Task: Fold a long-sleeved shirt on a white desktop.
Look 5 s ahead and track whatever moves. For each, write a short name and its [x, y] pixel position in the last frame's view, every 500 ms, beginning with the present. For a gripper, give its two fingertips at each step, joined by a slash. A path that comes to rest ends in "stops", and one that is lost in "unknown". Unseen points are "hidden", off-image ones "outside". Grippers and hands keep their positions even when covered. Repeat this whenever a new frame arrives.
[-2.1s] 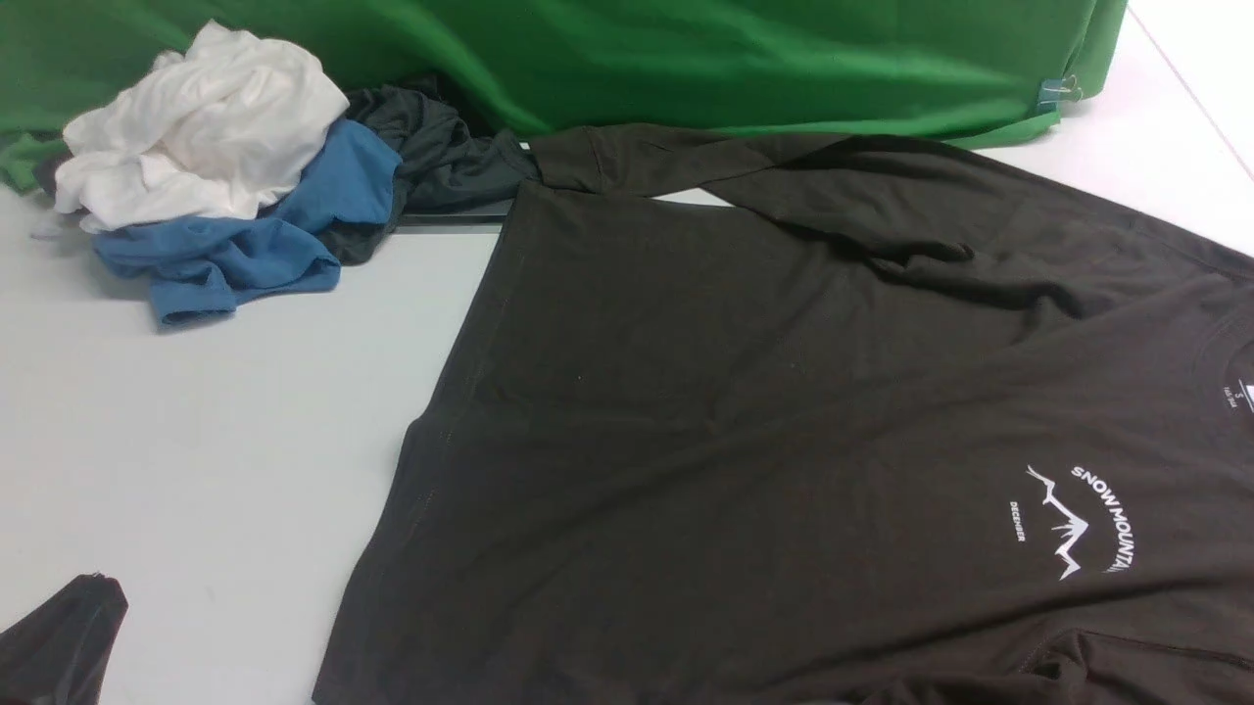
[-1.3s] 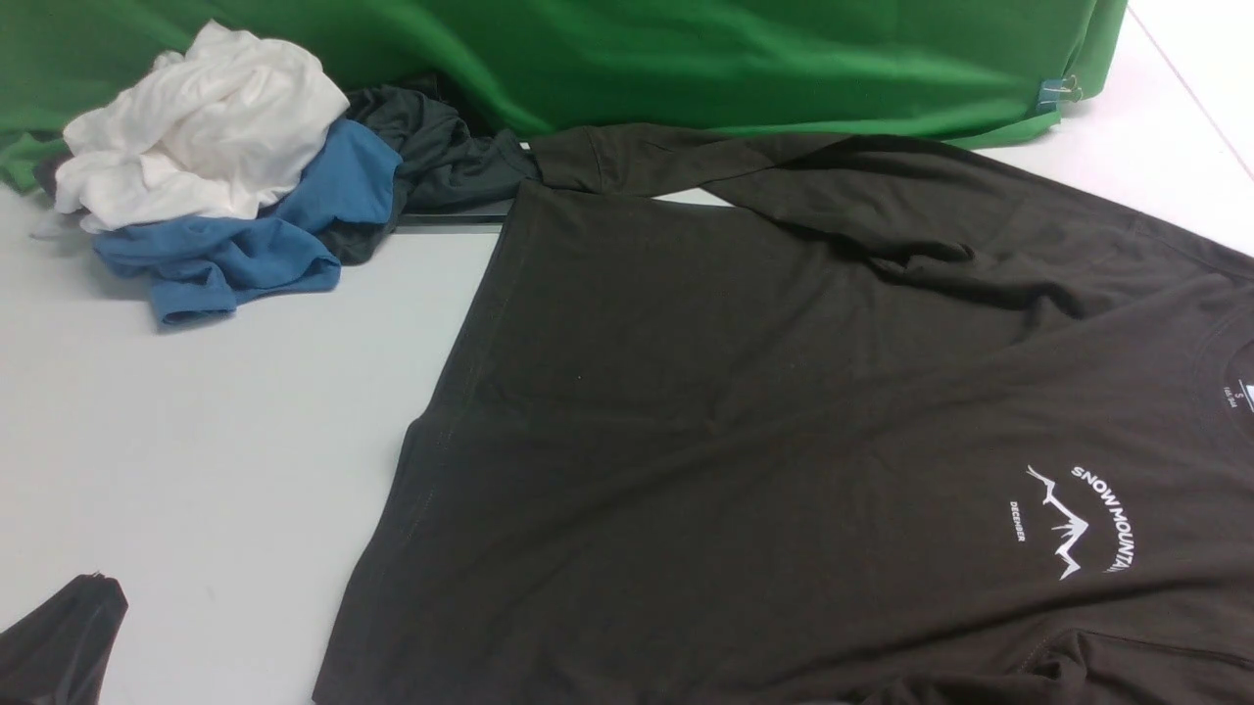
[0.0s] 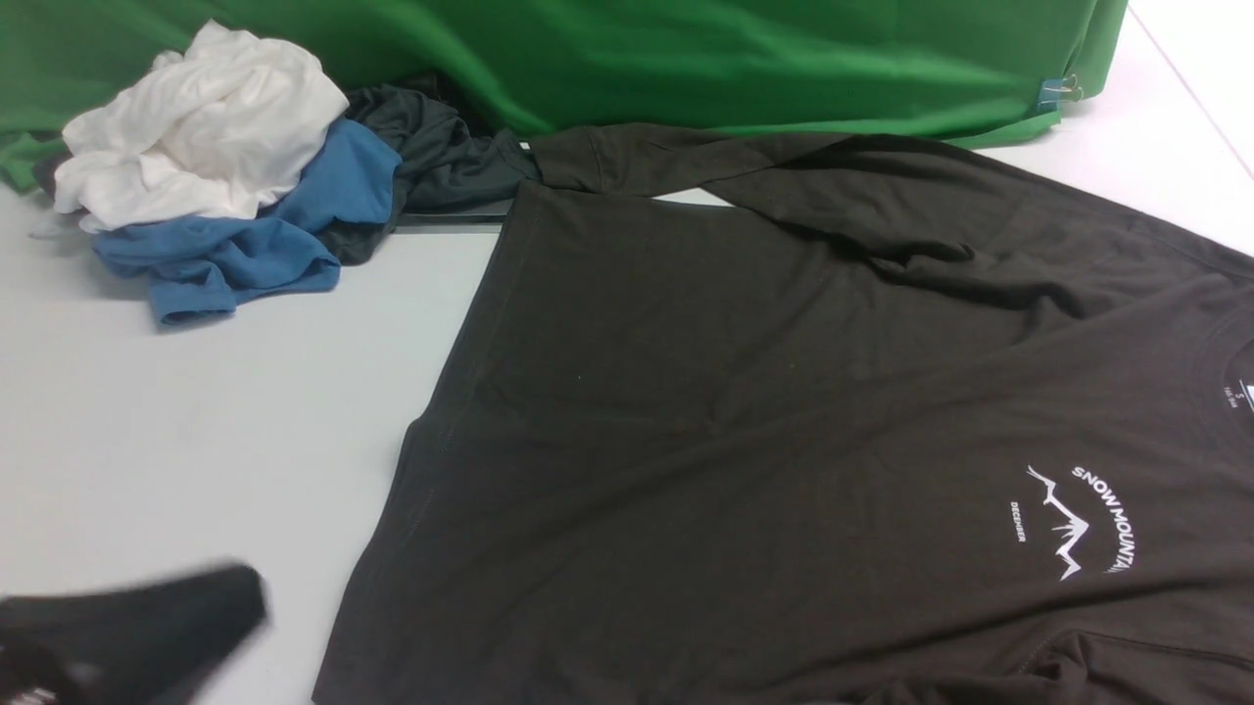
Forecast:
robot's left gripper: [244, 590]/[248, 592] outside outside outside outside outside [512, 504]/[515, 509] [521, 482]/[525, 486] [498, 401]/[526, 436] [447, 310]/[469, 329] [463, 479]/[484, 506]
robot's right gripper: outside outside outside outside outside outside outside outside outside outside [1231, 614]/[1237, 602]

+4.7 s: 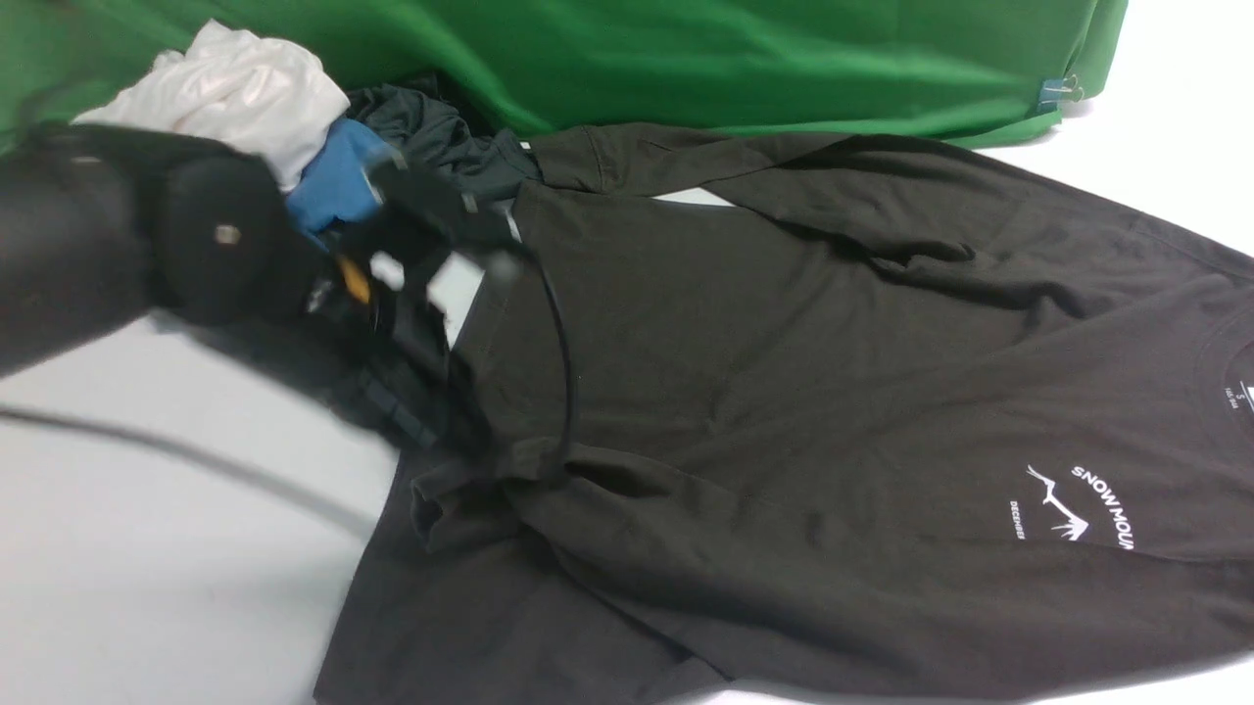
robot's left gripper: [463, 420]/[466, 422] [451, 415]/[493, 481] [473, 437]/[478, 447] [485, 368]/[487, 372] [426, 496]/[456, 519] [424, 475]/[472, 504] [442, 494]/[469, 510] [432, 485]/[440, 490] [386, 505]/[394, 511] [328, 501]/[371, 537] [391, 638]/[401, 653]
robot's right gripper: outside [1208, 633]/[1216, 618] [1201, 649]/[1209, 632] [1199, 646]/[1207, 628] [1190, 657]/[1198, 638] [1186, 640]/[1194, 619] [1186, 644]/[1195, 621] [1185, 647]/[1196, 620] [1185, 648]/[1196, 621] [1186, 660]/[1198, 631] [1164, 587]/[1203, 561]

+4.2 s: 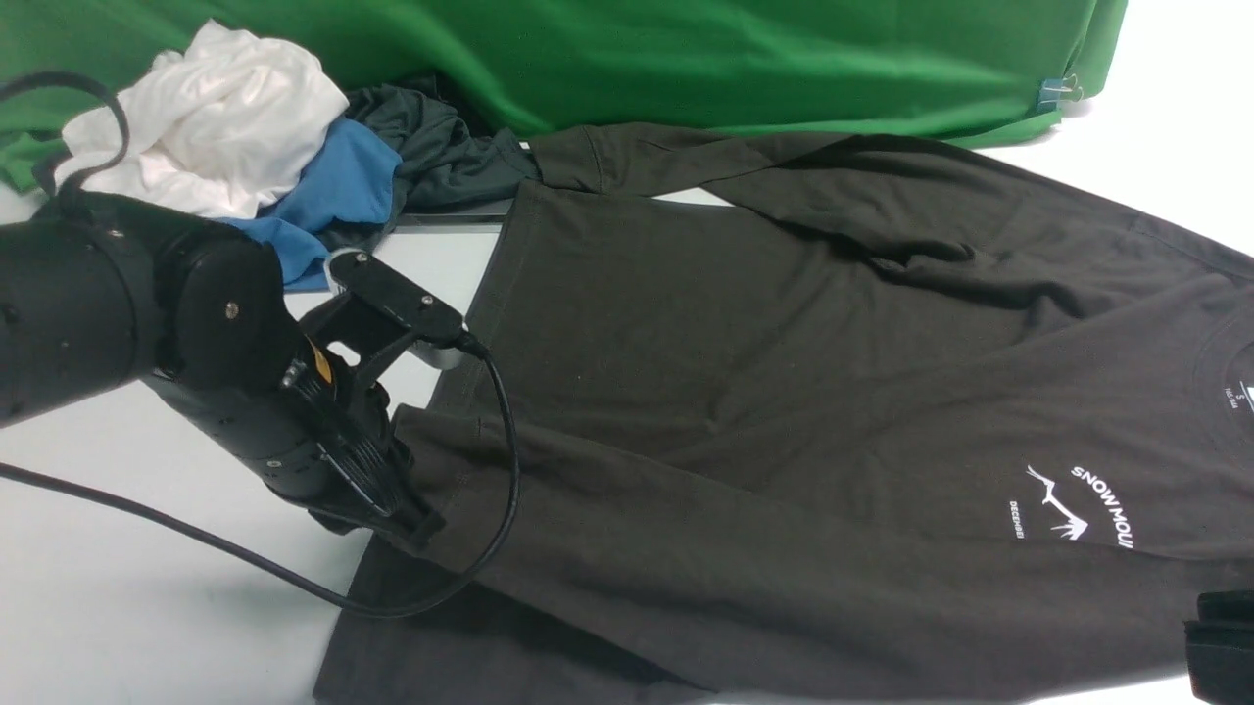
dark long-sleeved shirt: [831, 433] [829, 436] [827, 440] [825, 443] [823, 447] [821, 450] [818, 454] [816, 457] [814, 461] stops
robot's left gripper: [374, 497]/[386, 508] [308, 500]/[371, 540] outside [422, 638]/outside [459, 652]/[460, 661] [402, 703]/outside outside outside [403, 542]/[410, 550] [388, 345]/[391, 346] [365, 332]/[367, 333]
robot's right gripper: [1185, 648]/[1196, 621] [1189, 650]/[1205, 620] [1166, 549]/[1210, 529] outside [1229, 578]/outside [1241, 638]/outside outside outside [1130, 356]/[1156, 357] [925, 174]/[948, 169] [840, 125]/[891, 107]

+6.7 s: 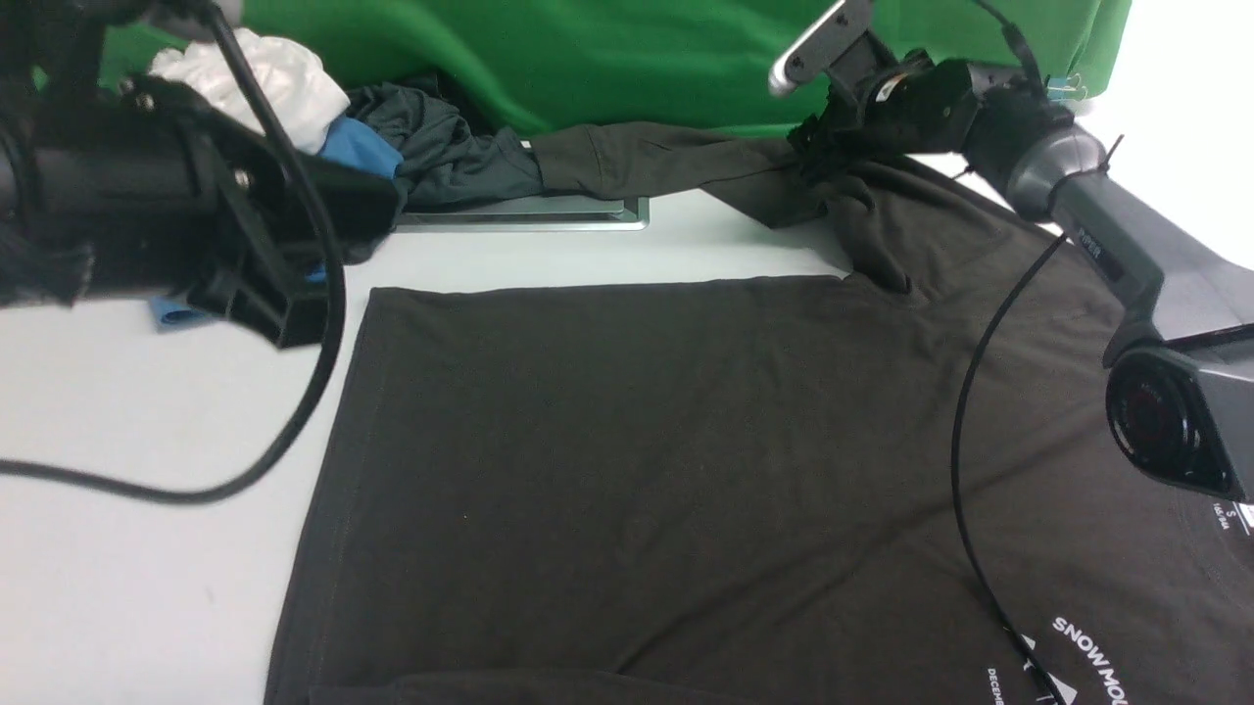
robot's left gripper: [374, 203]/[377, 205] [382, 249]/[385, 252] [364, 258]/[367, 261] [293, 234]/[296, 237] [286, 231]/[289, 234] [286, 231]/[289, 234] [288, 241]/[291, 244] [291, 256]/[294, 259] [287, 235]/[290, 238] [287, 234]/[290, 237] [289, 248]/[293, 251]
robot's right gripper: [802, 140]/[840, 109] [816, 155]/[821, 152] [807, 117]/[811, 114] [754, 188]/[759, 187] [785, 279]/[812, 264] [682, 210]/[711, 171] [674, 236]/[701, 200] [686, 200]/[690, 196] [677, 188]/[680, 184] [668, 126]/[673, 122] [706, 278]/[745, 247]

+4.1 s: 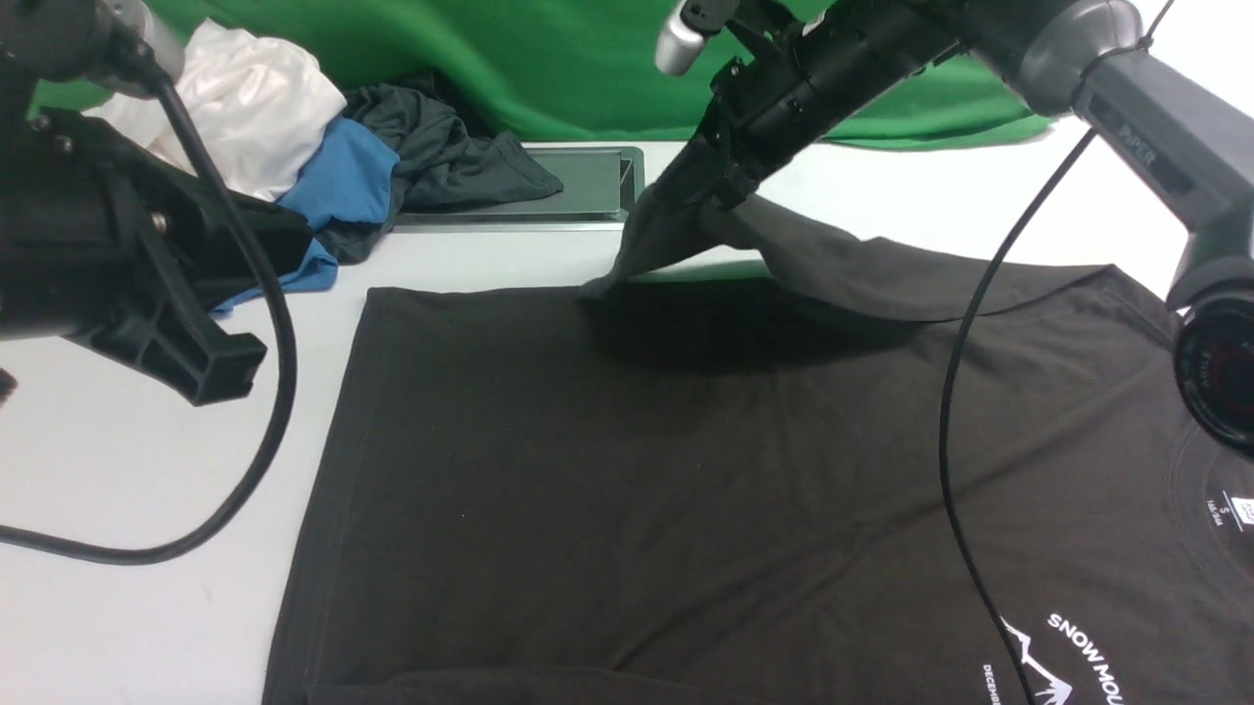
robot's left gripper: [287, 235]/[290, 238] [286, 233]/[290, 236] [290, 250]/[294, 253] [291, 249]/[294, 252] [300, 241]/[304, 243] [301, 240]/[305, 243] [302, 240]/[305, 243] [303, 240]/[306, 243] [303, 241]/[306, 243] [304, 248]/[307, 251] [424, 541]/[425, 546]
robot's right gripper: [672, 181]/[675, 177] [691, 179]/[702, 170] [653, 265]/[694, 230] [564, 302]/[610, 267] [582, 330]/[628, 299] [600, 314]/[607, 309] [541, 273]/[549, 269] [486, 306]/[494, 301] [445, 280]/[453, 274] [381, 317]/[435, 284] [629, 211]/[633, 207]

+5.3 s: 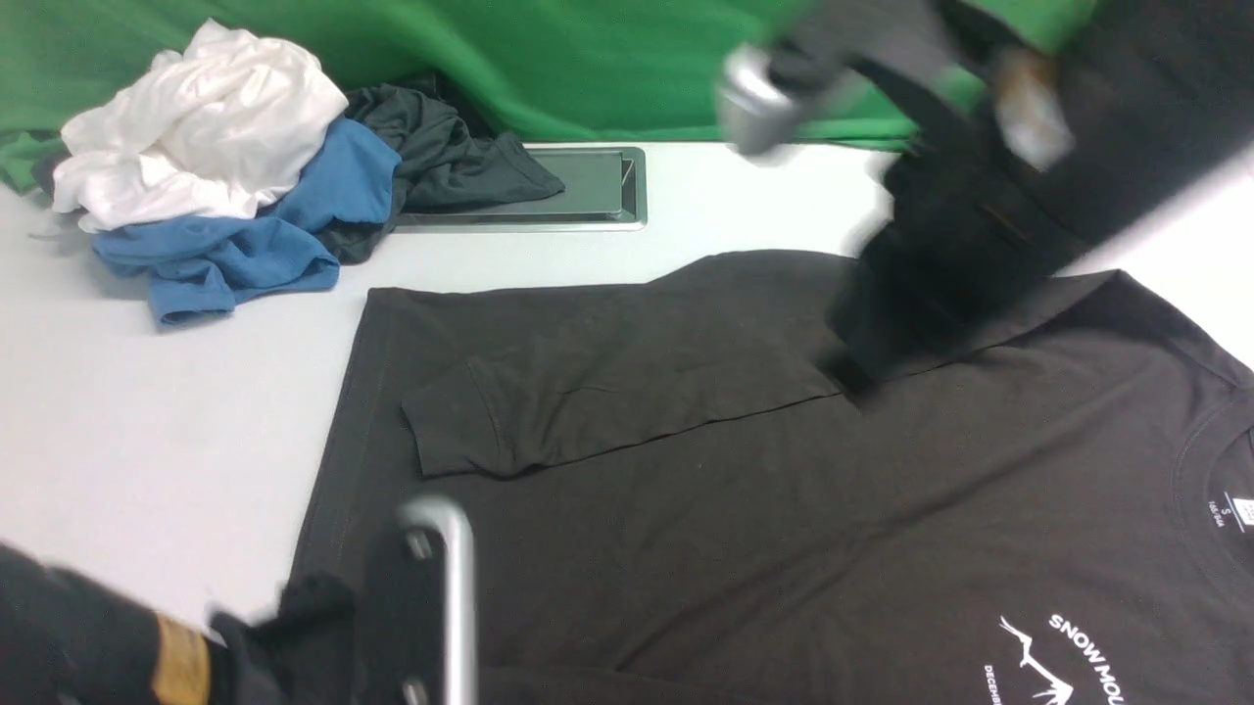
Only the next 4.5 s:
dark long-sleeved shirt: [796, 497] [796, 497] [796, 497] [794, 499] [792, 500] [792, 501] [792, 501] [790, 501] [775, 472] [760, 443]
robot's left gripper: outside outside outside outside outside outside outside outside [453, 639]/[455, 647] [455, 401]/[458, 406]
robot's right gripper: [855, 324]/[860, 319] [1067, 504]/[1074, 498] [1056, 486]/[1065, 477] [1105, 461]/[1120, 450] outside/[1174, 656] outside outside outside [1215, 640]/[1213, 627] [1111, 399]/[1116, 389]

